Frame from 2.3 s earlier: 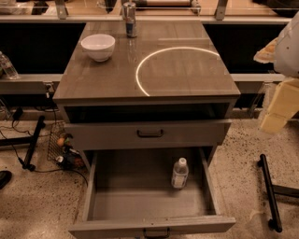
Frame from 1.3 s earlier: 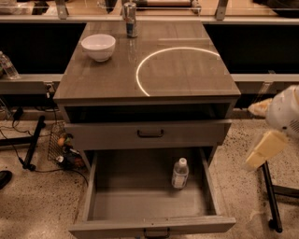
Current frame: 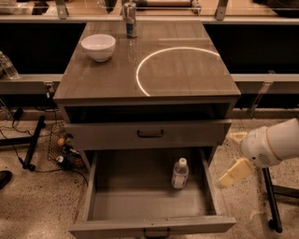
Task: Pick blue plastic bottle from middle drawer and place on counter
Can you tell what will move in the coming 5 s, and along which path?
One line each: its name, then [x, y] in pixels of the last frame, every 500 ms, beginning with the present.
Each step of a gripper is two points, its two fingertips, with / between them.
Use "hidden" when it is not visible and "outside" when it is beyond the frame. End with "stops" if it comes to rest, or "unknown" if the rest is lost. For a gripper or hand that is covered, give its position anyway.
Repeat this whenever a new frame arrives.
clear plastic water bottle: [180, 174] [180, 174] [180, 174] [180, 174] [180, 174] [180, 174] [179, 174] [182, 172] [193, 168] [205, 163] [208, 161]
robot gripper: [218, 186]/[228, 136] [209, 188]/[220, 143] [200, 191]/[212, 150] [190, 193]/[205, 156] [182, 191]/[200, 158] [179, 189]/[197, 158] [176, 183]/[191, 162] [178, 176]/[189, 163] [191, 172]/[201, 158] [203, 168]/[213, 152] [207, 166]/[217, 149]

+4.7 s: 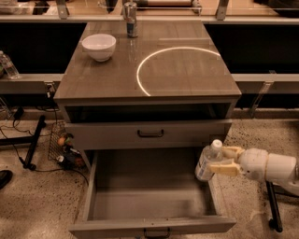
clear plastic water bottle: [208, 161] [208, 161] [214, 136] [221, 107] [227, 91] [221, 62] [210, 37] [196, 35] [189, 37] [185, 42] [185, 44]
robot gripper: [207, 167]/[217, 150] [207, 166]/[217, 149] [212, 144]/[223, 124] [220, 116]/[231, 94] [224, 101]/[237, 76] [217, 73]/[230, 46] [206, 46]/[218, 21] [192, 41]/[202, 21] [184, 40]/[193, 24] [179, 43]/[189, 28] [180, 44]/[189, 30]

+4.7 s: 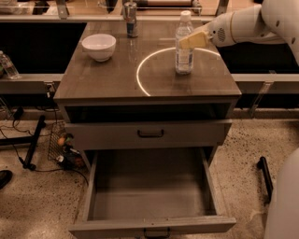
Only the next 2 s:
robot gripper: [179, 44]/[188, 30] [180, 44]/[189, 31] [190, 40]/[200, 27] [204, 34]/[214, 22] [219, 27]/[229, 17]

